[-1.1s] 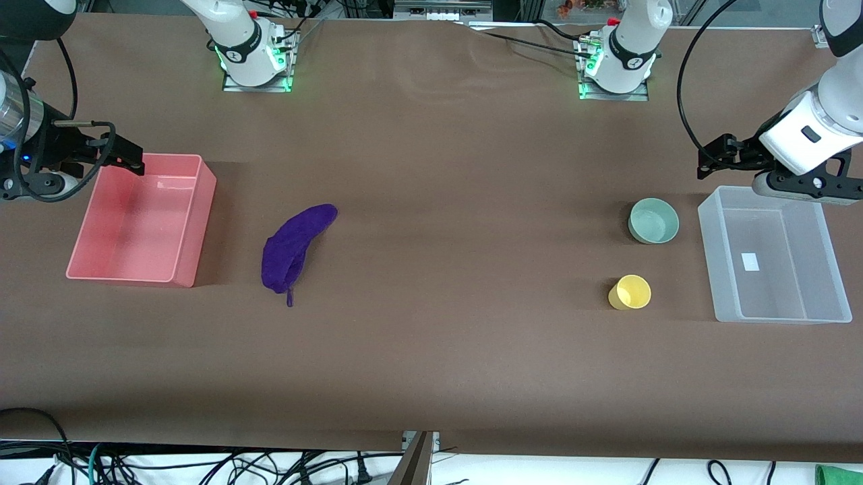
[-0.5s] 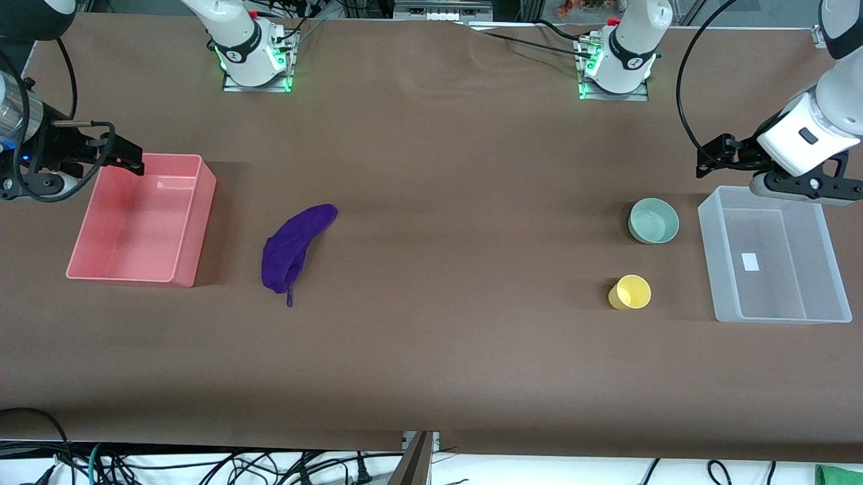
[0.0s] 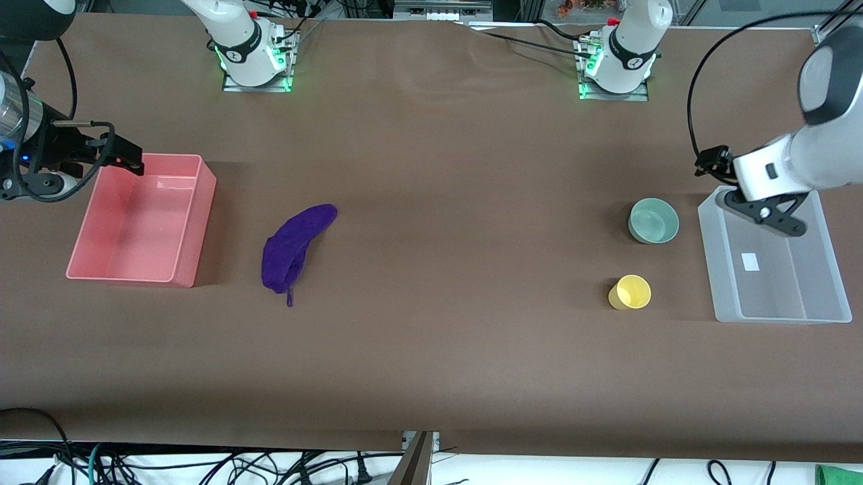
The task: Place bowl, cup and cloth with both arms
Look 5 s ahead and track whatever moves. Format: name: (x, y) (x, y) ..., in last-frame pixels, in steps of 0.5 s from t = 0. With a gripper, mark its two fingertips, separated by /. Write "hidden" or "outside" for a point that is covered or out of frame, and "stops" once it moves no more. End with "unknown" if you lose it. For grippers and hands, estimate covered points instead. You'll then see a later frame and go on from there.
green bowl: (654, 221) (654, 221) (651, 217) (663, 216) (691, 223) (719, 235) (747, 246) (755, 247) hidden hidden hidden
yellow cup: (630, 292) (630, 292) (630, 292) (630, 292) (630, 292) (630, 292) (630, 292) (630, 292) (631, 294) (632, 297) (652, 288)
purple cloth: (295, 247) (295, 247) (295, 247) (295, 247) (295, 247) (295, 247) (295, 247) (293, 256) (243, 248) (175, 232) (142, 219)
robot's left gripper: (700, 172)/(743, 193) (663, 210)/(688, 240) (646, 217)/(660, 242) (658, 240)/(660, 243) (734, 235)/(735, 236) (778, 259)/(779, 260) (770, 259)/(781, 280) (705, 257)/(736, 290) (657, 284)/(689, 303) (630, 299)/(644, 304) (657, 295)/(658, 296)
robot's right gripper: (83, 173)/(139, 170) (85, 174)/(140, 172) (111, 193)/(163, 189) (183, 235)/(229, 228) (245, 259)/(284, 254) (264, 252)/(299, 246) (271, 249)/(297, 245) (282, 253)/(284, 253) (239, 244)/(241, 244) (127, 218)/(130, 217) (122, 216)/(123, 215)

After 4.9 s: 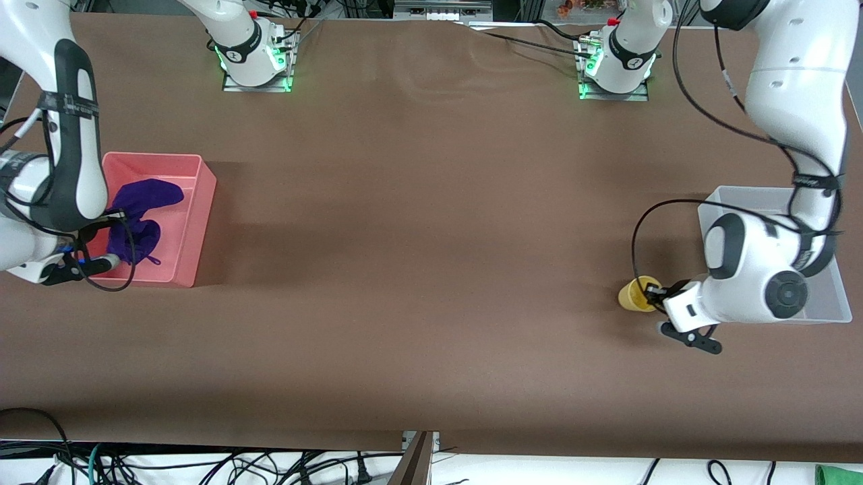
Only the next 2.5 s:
yellow cup: (639, 294) (760, 243) stops
purple cloth: (140, 220) (152, 216) (165, 225) stops
robot's left gripper: (651, 299)/(652, 299) (768, 253)/(770, 254) (768, 242)/(771, 243) (772, 237)/(801, 255) (700, 221)/(744, 240) (701, 204)/(751, 213)
robot's right gripper: (119, 216)/(121, 215) (134, 213)/(136, 212) (120, 217)/(145, 211) (103, 229)/(146, 215) (94, 220)/(144, 198) (65, 206)/(122, 185)

